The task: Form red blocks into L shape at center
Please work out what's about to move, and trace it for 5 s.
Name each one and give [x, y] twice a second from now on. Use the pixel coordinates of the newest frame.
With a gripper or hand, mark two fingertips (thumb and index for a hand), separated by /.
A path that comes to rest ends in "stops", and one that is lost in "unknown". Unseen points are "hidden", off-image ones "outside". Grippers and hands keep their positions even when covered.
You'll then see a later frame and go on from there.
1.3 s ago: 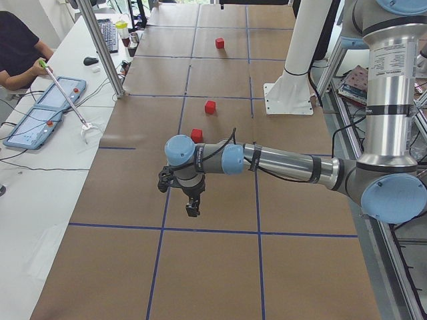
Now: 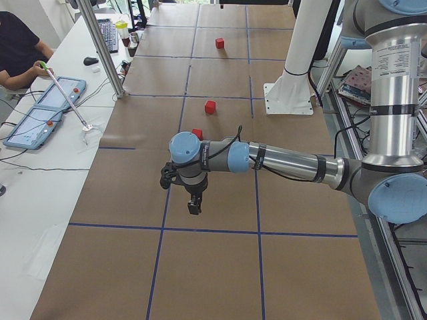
red block: [220, 43] [220, 43] [220, 43] [220, 43] [220, 43] [220, 43] [220, 43] [220, 43] [221, 53] [222, 68] [223, 83]
hand on the left: [44, 63]/[52, 71] [42, 63]/[52, 71] [40, 63]/[51, 72] [37, 63]/[51, 72] [39, 62]/[50, 72] [41, 60]/[50, 73] [39, 61]/[49, 71] [35, 63]/[48, 69] stops
robot's right gripper: [223, 9]/[223, 3] [222, 9]/[221, 4] [222, 15]/[221, 10] [224, 21]/[221, 17] [222, 31]/[218, 26] [222, 40]/[218, 34] [222, 43]/[218, 37] [221, 46]/[218, 40] [219, 47]/[217, 44] [220, 67]/[219, 63] [221, 85]/[221, 81]

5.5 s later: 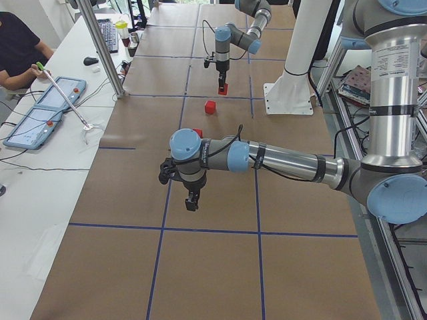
robot's left gripper: [196, 207]/[202, 185] [195, 207]/[202, 185] [195, 207]/[202, 185] [195, 206]/[202, 185] [195, 206]/[202, 184] [192, 200]/[199, 179] [187, 170]/[196, 153] [193, 135]/[202, 121] [202, 119]/[210, 107] [204, 115]/[211, 104] [209, 111]/[213, 100]
robot's right gripper: [219, 92]/[221, 88] [218, 96]/[220, 91] [218, 96]/[219, 91] [218, 96]/[219, 91] [219, 97]/[220, 91] [216, 92]/[218, 85] [216, 74]/[218, 68] [222, 61]/[222, 55] [224, 49]/[223, 44] [224, 46]/[224, 41] [224, 46]/[223, 41]

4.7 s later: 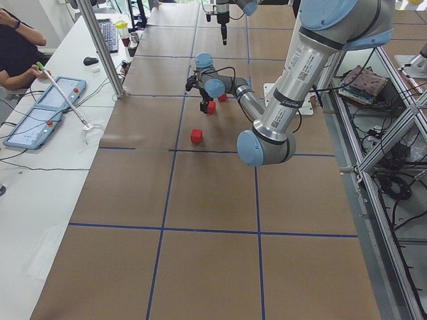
red block: [210, 107] [210, 107] [210, 107] [210, 106] [209, 101] [207, 96] [209, 94] [213, 94] stops
robot's left gripper: [206, 113]/[211, 102] [210, 110]/[213, 100] [209, 111]/[213, 102] [209, 111]/[212, 104] [205, 105]/[207, 99] [206, 99]/[206, 93] [211, 97]/[211, 91] stops

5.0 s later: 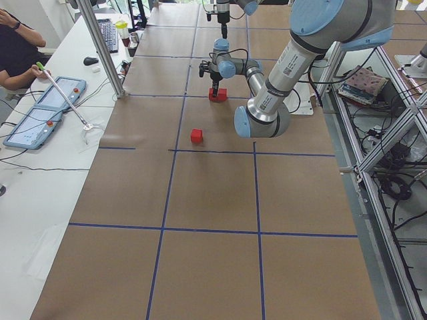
red block: [197, 136] [197, 136] [197, 136] [197, 136] [197, 136] [197, 136] [197, 136] [197, 136] [197, 136] [197, 136] [194, 123]
hand on the right: [2, 11]/[0, 9] [2, 12]/[0, 10] [2, 12]/[0, 10] [9, 22]/[6, 21] [29, 51]/[23, 55] outside outside outside outside outside outside
robot's left gripper: [214, 97]/[214, 91] [214, 98]/[215, 89] [211, 97]/[212, 86] [197, 111]/[200, 100] [186, 129]/[190, 117] [186, 137]/[190, 124] [192, 138]/[195, 126] [194, 138]/[197, 126] [195, 140]/[198, 129] [196, 139]/[198, 130] [194, 128]/[194, 120]

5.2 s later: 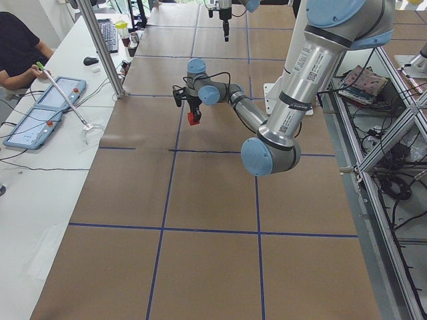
red block: [193, 119] [203, 109] [211, 103] [211, 101] stops
robot's left gripper: [196, 122]/[193, 115] [210, 107]/[202, 103] [215, 104]/[206, 102] [216, 101]/[207, 100] [217, 100]/[208, 100] [217, 99]/[208, 99] [217, 99]/[208, 99] [217, 100]/[208, 99] [217, 99]/[209, 99] [221, 99]/[207, 98] [221, 95]/[206, 94]

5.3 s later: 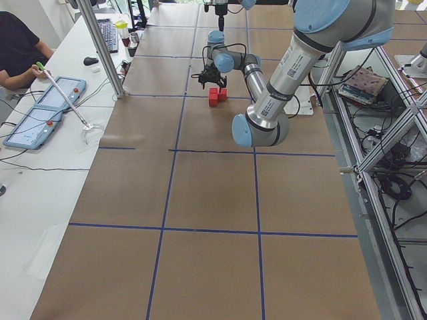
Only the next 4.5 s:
robot's left gripper: [219, 93]/[204, 90] [215, 102]/[201, 95] [204, 123]/[194, 112] [193, 150]/[189, 135] [188, 176]/[192, 157] [189, 198]/[195, 176] [196, 206]/[201, 184] [198, 213]/[201, 191] stops
robot's right gripper: [221, 38]/[221, 33] [211, 26]/[212, 22] [206, 17]/[206, 12] [205, 10]/[205, 6] [206, 7]/[206, 3] [207, 4]/outside stops

